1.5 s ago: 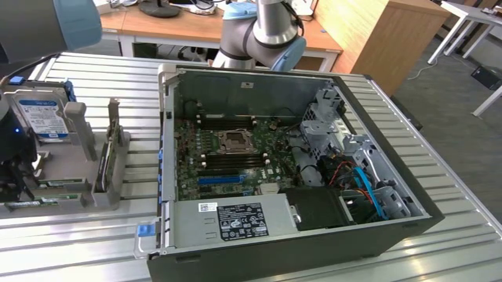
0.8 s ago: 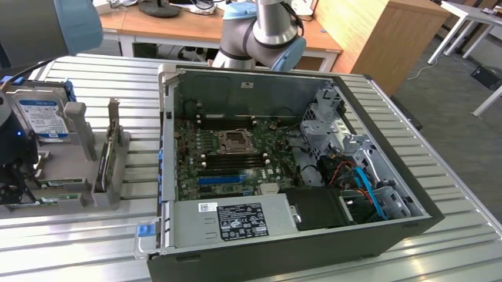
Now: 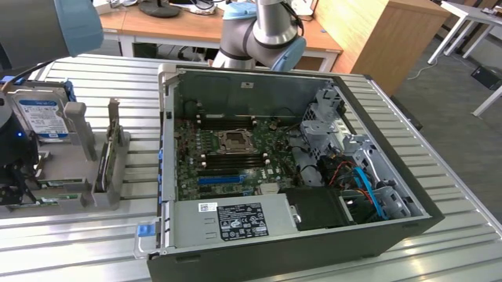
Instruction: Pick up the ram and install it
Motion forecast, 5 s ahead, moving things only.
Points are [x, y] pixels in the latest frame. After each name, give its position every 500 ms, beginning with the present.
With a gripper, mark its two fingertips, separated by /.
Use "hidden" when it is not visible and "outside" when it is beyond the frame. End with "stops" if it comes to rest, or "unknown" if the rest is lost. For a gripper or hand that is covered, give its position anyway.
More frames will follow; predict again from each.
black two-finger gripper: [35, 203]/[40, 187] [39, 203]/[44, 187] [42, 203]/[47, 188] [46, 203]/[51, 188] [49, 203]/[54, 188] stops

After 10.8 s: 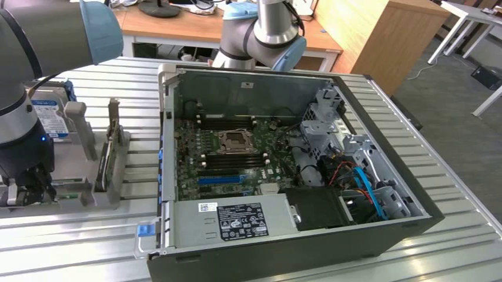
green RAM stick: [43, 202] [43, 202] [43, 202] [42, 201] [41, 200] [41, 200] [40, 199] [38, 196] [37, 194] [35, 191] [33, 188]
black two-finger gripper: [53, 200]/[54, 197] [53, 200]/[54, 197] [52, 200]/[54, 196] [52, 199]/[53, 196] [51, 198]/[53, 195] [51, 197]/[52, 194] [50, 197]/[52, 193] [49, 194]/[50, 191] [48, 191]/[49, 188] [46, 189]/[48, 186] [44, 186]/[46, 183]

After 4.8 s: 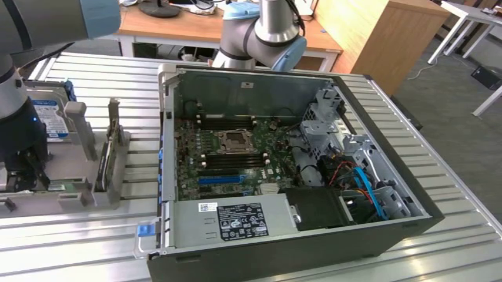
green RAM stick: [34, 190] [31, 186] [28, 181] [24, 176] [20, 170] [16, 163] [11, 156] [5, 147] [1, 138] [1, 131] [0, 125]
black two-finger gripper: [45, 187]/[47, 184] [43, 183]/[44, 180] [40, 179]/[42, 176] [37, 174]/[38, 171] [33, 167]/[35, 164] [29, 161]/[30, 157] [24, 153]/[25, 150] [18, 144]/[20, 141] [13, 137]/[15, 134] outside outside

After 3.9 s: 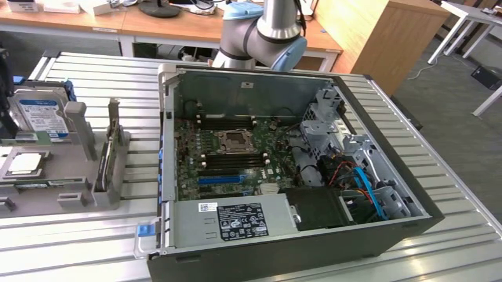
green RAM stick: [1, 139] [1, 133] [0, 126] [0, 119] [0, 113] [0, 110] [0, 110] [0, 110] [0, 110] [18, 111] [36, 111]
black two-finger gripper: [13, 137]/[15, 134] outside outside outside outside outside outside outside [13, 109]/[16, 105] [32, 109]/[34, 105] [51, 109]/[52, 105]

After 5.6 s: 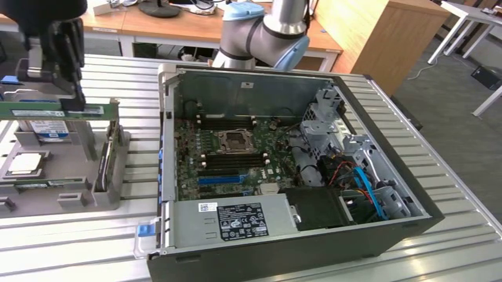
green RAM stick: [57, 111] [72, 112] [87, 112] [102, 112] [118, 112] [134, 112] [149, 112] [165, 113] [179, 113] [193, 114] [208, 114]
black two-finger gripper: [73, 110]/[74, 106] [89, 110]/[90, 106] [105, 110]/[106, 106] [122, 110]/[122, 107] [137, 110]/[138, 107] [153, 111]/[154, 107] [169, 111]/[169, 107] [184, 111]/[185, 107] [197, 112]/[198, 108] [211, 112]/[212, 108] [226, 112]/[227, 108]

